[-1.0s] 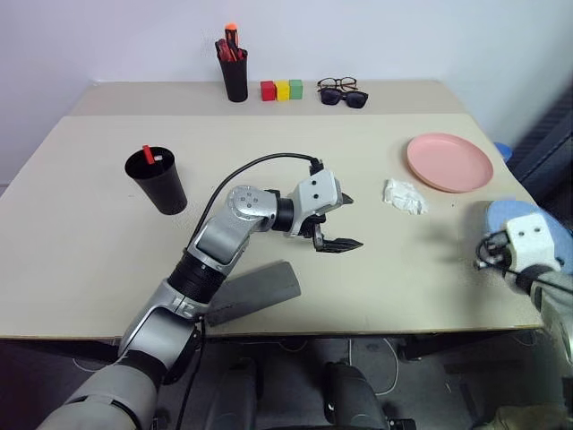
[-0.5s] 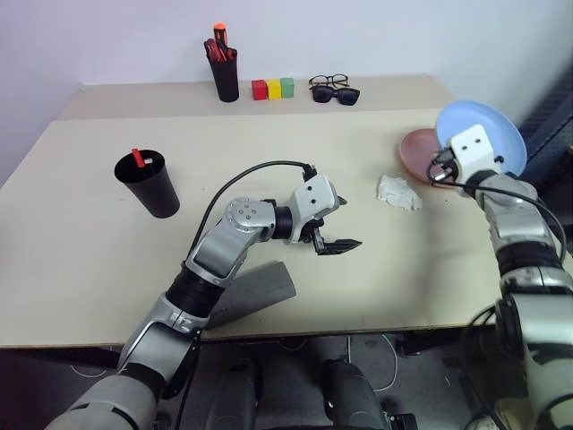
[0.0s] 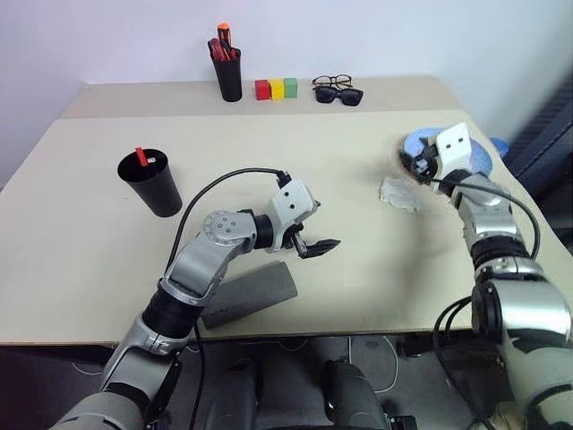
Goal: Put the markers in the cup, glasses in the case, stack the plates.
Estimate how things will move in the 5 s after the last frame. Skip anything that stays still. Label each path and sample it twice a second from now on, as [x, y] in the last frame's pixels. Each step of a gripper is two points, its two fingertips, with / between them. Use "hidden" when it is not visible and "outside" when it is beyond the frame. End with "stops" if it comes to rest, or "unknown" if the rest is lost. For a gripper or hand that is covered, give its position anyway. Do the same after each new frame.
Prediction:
crumpled white tissue: [401, 194] [399, 192] [403, 188] [403, 185] [403, 185] [400, 185] [416, 161] hidden [450, 173] stops
left gripper: [321, 204]/[341, 241] [314, 201]/[334, 237] [311, 198]/[332, 234] [311, 197]/[333, 233] [312, 197]/[336, 233] [306, 200]/[329, 235] [308, 200]/[332, 234] [319, 191]/[344, 225] [295, 192]/[324, 220] [220, 199]/[255, 219] [207, 217]/[242, 236]
right gripper: [399, 153]/[423, 139] [383, 204]/[402, 195] [394, 193]/[408, 188] [404, 189]/[410, 185] [389, 182]/[410, 176] [379, 191]/[397, 184] [403, 169]/[413, 165] [446, 163]/[453, 156] [426, 167]/[447, 150] [437, 228]/[456, 212] [430, 235]/[449, 221]

